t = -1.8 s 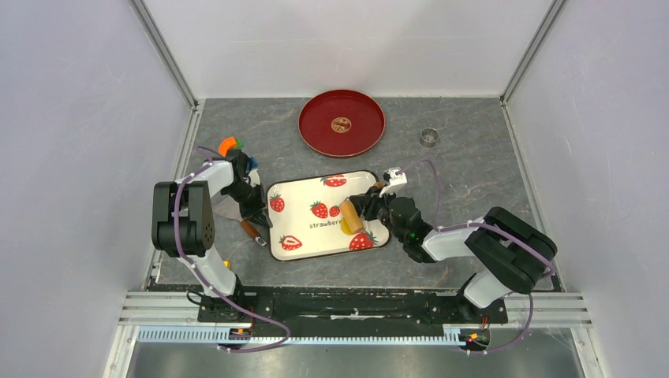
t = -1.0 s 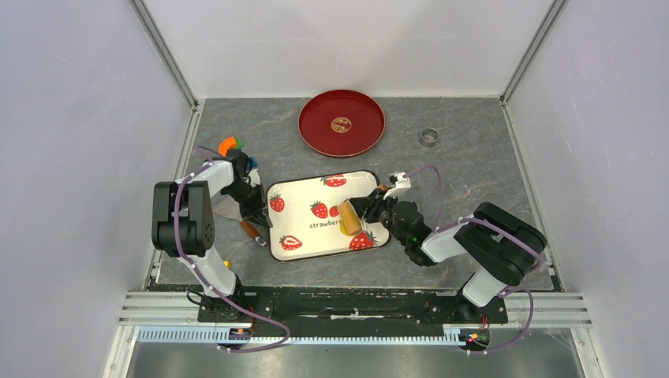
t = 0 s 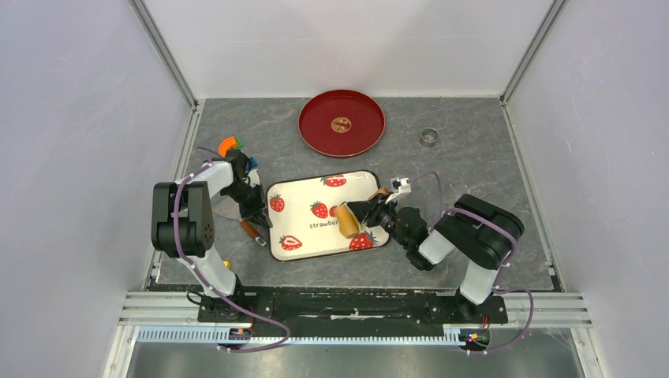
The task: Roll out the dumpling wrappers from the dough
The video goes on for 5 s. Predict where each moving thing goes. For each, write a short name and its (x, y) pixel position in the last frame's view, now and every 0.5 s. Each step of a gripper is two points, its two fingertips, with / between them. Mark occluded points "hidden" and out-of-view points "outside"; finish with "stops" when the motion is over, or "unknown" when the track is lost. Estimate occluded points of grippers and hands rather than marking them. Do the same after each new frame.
wooden dough roller: (362, 212) (358, 213) (354, 215) (344, 219) (345, 215) (354, 209) (360, 208) (363, 208) stops
robot's left gripper: (271, 226)/(271, 226) (271, 226)/(271, 226) (271, 226)/(271, 226) (271, 226)/(271, 226) (270, 226)/(270, 226) (270, 226)/(270, 226) (271, 226)/(271, 226) (270, 226)/(270, 226) (267, 220)/(267, 220) (263, 217)/(263, 217) (247, 214)/(247, 214)
robot's right gripper: (350, 208)/(355, 207) (347, 210)/(352, 209) (343, 211)/(348, 210) (332, 219)/(337, 216) (335, 217)/(341, 212) (346, 204)/(352, 201) (349, 207)/(356, 204) (354, 206)/(361, 204) (357, 203)/(364, 202) stops

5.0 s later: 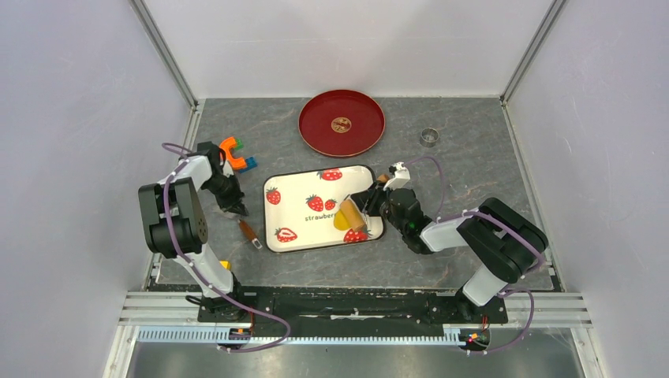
robot's left gripper: (248, 214)/(248, 214) (264, 210)/(270, 206) (267, 213)/(267, 213) (265, 214)/(265, 214) stops

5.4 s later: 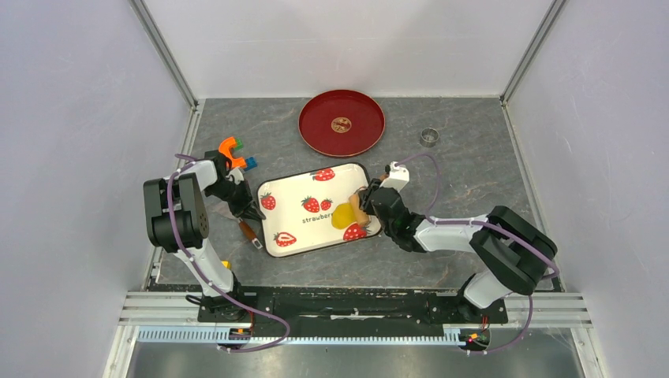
strawberry-print tray: (319, 210) (319, 210) (319, 210) (319, 210) (319, 210) (319, 210) (319, 210) (319, 209) (322, 210) (340, 210) (347, 210)
wooden dough roller: (369, 197) (374, 201) (374, 199) (367, 199) (359, 199) (359, 202) (359, 204) (357, 208) (370, 206) (419, 200) (434, 205)
yellow dough: (344, 216) (344, 216) (344, 216) (344, 216) (344, 216) (344, 216) (344, 216) (345, 216) (348, 217) (364, 220) (370, 221)
robot's left gripper: (262, 218)/(262, 218) (262, 218)/(262, 218) (263, 218)/(263, 218) (263, 218)/(263, 218) (263, 218)/(263, 218) (263, 218)/(263, 218) (264, 218)/(264, 218) (263, 217)/(263, 217) (266, 217)/(266, 217) (284, 211)/(284, 211) (285, 211)/(292, 208)
robot's right gripper: (364, 195)/(371, 196) (371, 196)/(379, 196) (367, 196)/(375, 194) (351, 192)/(358, 189) (349, 200)/(356, 196) (352, 205)/(359, 202) (348, 208)/(355, 204) (345, 217)/(351, 214) (356, 214)/(363, 211) (414, 185)/(421, 185) (424, 198)/(439, 202)

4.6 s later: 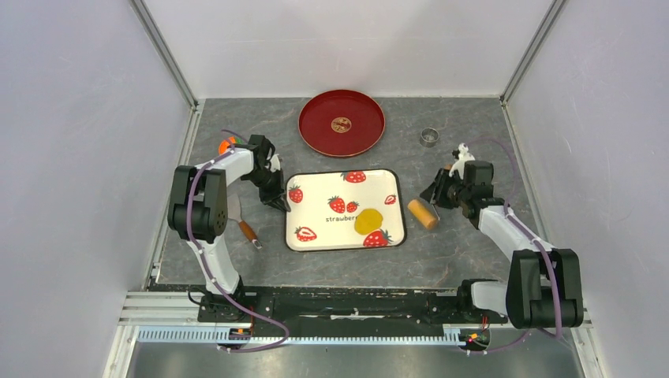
metal ring cutter: (429, 137) (429, 137) (429, 137) (429, 137) (429, 137) (429, 138) (419, 148) (396, 185) (378, 211) (371, 217) (369, 214)
robot's left gripper: (288, 210)/(288, 210) (283, 209)/(290, 206) (274, 181)/(283, 178) (276, 184)/(286, 182) (277, 189)/(286, 187) (278, 189)/(287, 187) (279, 187)/(288, 185) (280, 186)/(293, 182) stops
robot's right gripper: (421, 194)/(427, 195) (426, 203)/(448, 209) (432, 173)/(460, 180) (439, 124)/(458, 131) (435, 135)/(447, 141) (438, 139)/(438, 139) (432, 145)/(432, 145) (401, 182)/(402, 182) (383, 210)/(384, 210) (378, 212)/(379, 211) (375, 209)/(376, 209)

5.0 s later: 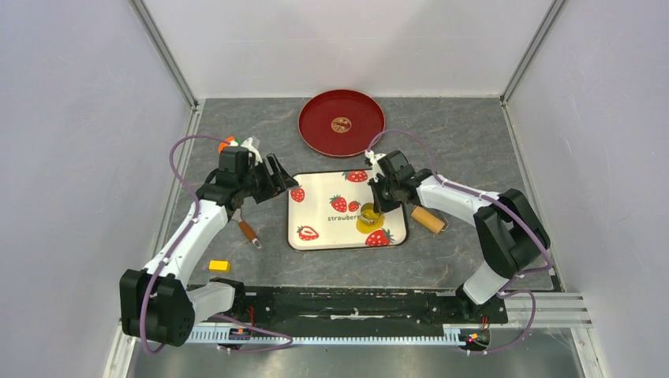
robot's left gripper: (280, 191)/(297, 183) (282, 193)/(298, 185) (283, 194)/(299, 186) (306, 201)/(320, 195) (351, 206)/(365, 202) (357, 215)/(366, 214) (363, 216)/(363, 216) stops

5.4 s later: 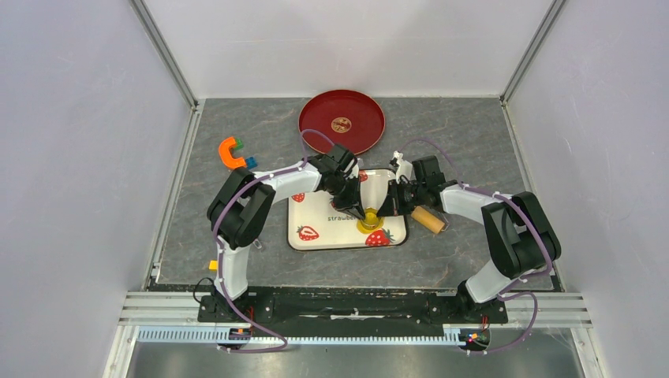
robot's left gripper: (363, 222)/(363, 222) (363, 222)/(363, 222) (363, 221)/(363, 221) (360, 223)/(370, 224) (347, 220)/(360, 220) (300, 220)/(310, 214) (287, 223)/(298, 217) (291, 223)/(298, 219) (293, 223)/(296, 221) stops
robot's right gripper: (380, 218)/(380, 218) (379, 219)/(380, 218) (379, 218)/(379, 218) (374, 225)/(387, 222) (381, 227)/(397, 225) (390, 212)/(403, 213) (390, 214)/(398, 214) (386, 220)/(392, 221) (384, 226)/(387, 226) (387, 224)/(388, 224) (393, 214)/(394, 214)

